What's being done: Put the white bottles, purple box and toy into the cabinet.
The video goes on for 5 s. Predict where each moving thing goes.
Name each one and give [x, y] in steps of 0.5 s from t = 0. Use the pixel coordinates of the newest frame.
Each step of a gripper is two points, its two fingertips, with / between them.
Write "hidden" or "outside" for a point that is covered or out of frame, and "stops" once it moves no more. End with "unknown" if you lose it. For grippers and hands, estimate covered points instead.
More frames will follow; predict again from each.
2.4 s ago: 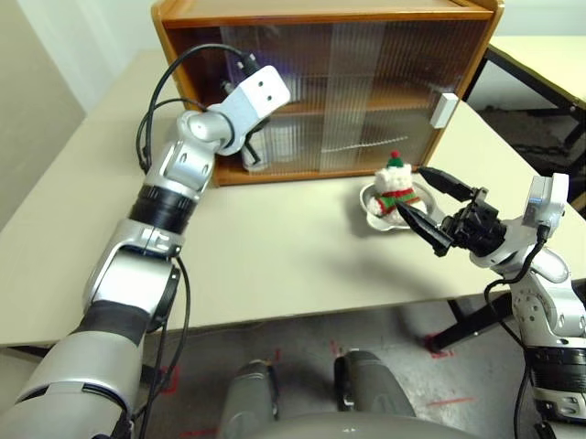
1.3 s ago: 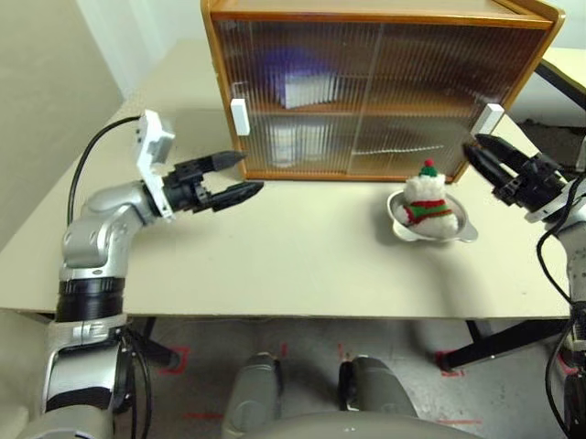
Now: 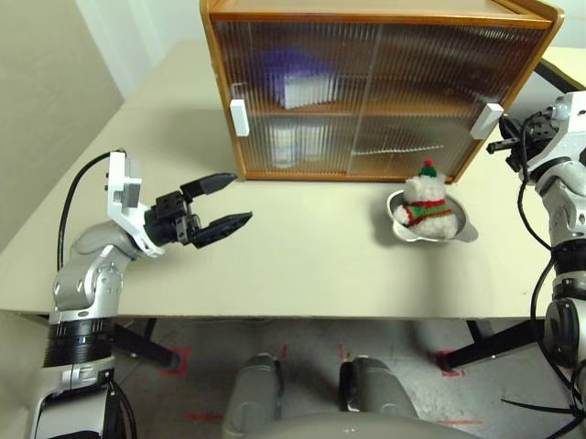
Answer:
right ribbed glass sliding door: [430, 104] [403, 104] [333, 102] [318, 100] stops
white plush toy with green hat: [427, 204] [427, 204] [427, 204] [429, 207] [429, 208] [432, 208] [431, 209] [436, 167] [448, 101] [447, 68] [439, 73]
left gripper: [238, 176]/[253, 214] [234, 173]/[249, 212] [232, 174]/[248, 211] [230, 173]/[246, 209] [231, 174]/[246, 211] [230, 173]/[245, 210] [228, 171]/[243, 207] [227, 169]/[243, 206] [233, 171]/[248, 209] stops
right gripper: [503, 115]/[499, 119] [469, 116]/[466, 121] [398, 118]/[394, 123] [399, 119]/[385, 129] [443, 145]/[417, 163] [452, 175]/[425, 191] [442, 192]/[425, 202] [449, 154]/[436, 160] [464, 88]/[455, 93] [465, 54]/[457, 59] [461, 41]/[448, 47]

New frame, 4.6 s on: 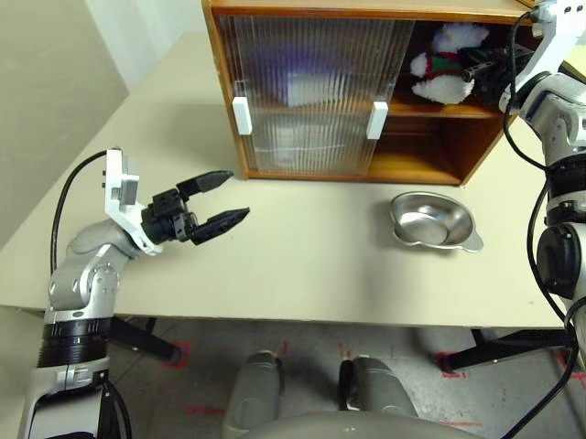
right ribbed glass sliding door: [322, 101] [322, 101] [330, 100] stops
white plush toy with green hat: [446, 63] [437, 75] [444, 79] [446, 80] [447, 78] [447, 78] [448, 77] [454, 74] [452, 73] stops
stainless steel bowl: [433, 219] [433, 219] [439, 223] [440, 223] [440, 222] [439, 218] [434, 198] [434, 166] [427, 152] [427, 139] [427, 136]
left gripper: [234, 173]/[250, 209] [234, 173]/[251, 209] [235, 174]/[251, 210] [234, 178]/[249, 213] [233, 179]/[248, 215] [232, 179]/[247, 215] [231, 180]/[246, 215] [229, 182]/[244, 217] stops
right gripper: [464, 49]/[456, 54] [460, 38]/[446, 45] [486, 109]/[473, 121] [496, 205]/[492, 211] [481, 230]/[483, 243] [475, 234]/[473, 240] [472, 204]/[471, 209] [467, 176]/[466, 182] [454, 160]/[452, 165] [450, 149]/[447, 153] [447, 147]/[444, 151]

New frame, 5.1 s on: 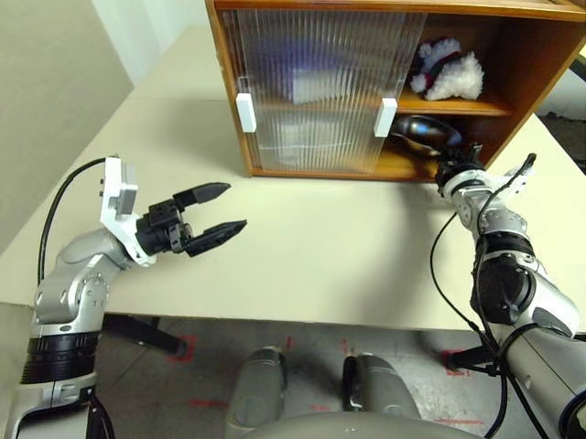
right ribbed glass sliding door: [331, 97] [334, 97] [326, 96] [329, 97] [340, 98] [359, 98] [383, 99] [405, 100] [428, 102] [446, 103] [443, 106]
left gripper: [232, 186]/[247, 221] [233, 179]/[248, 216] [230, 181]/[245, 218] [224, 173]/[240, 209] [225, 172]/[241, 208] [226, 172]/[242, 208] [227, 172]/[244, 209] [227, 171]/[243, 207] [227, 170]/[243, 206] [226, 169]/[243, 205] [175, 167]/[204, 186]
right gripper: [447, 147]/[443, 151] [454, 146]/[447, 155] [397, 179]/[396, 185] [376, 197]/[375, 199] [382, 164]/[379, 167] [396, 136]/[392, 139] [414, 113]/[410, 117] [442, 114]/[439, 118] [471, 115]/[467, 119] [494, 115]/[491, 120] [541, 164]/[519, 164]

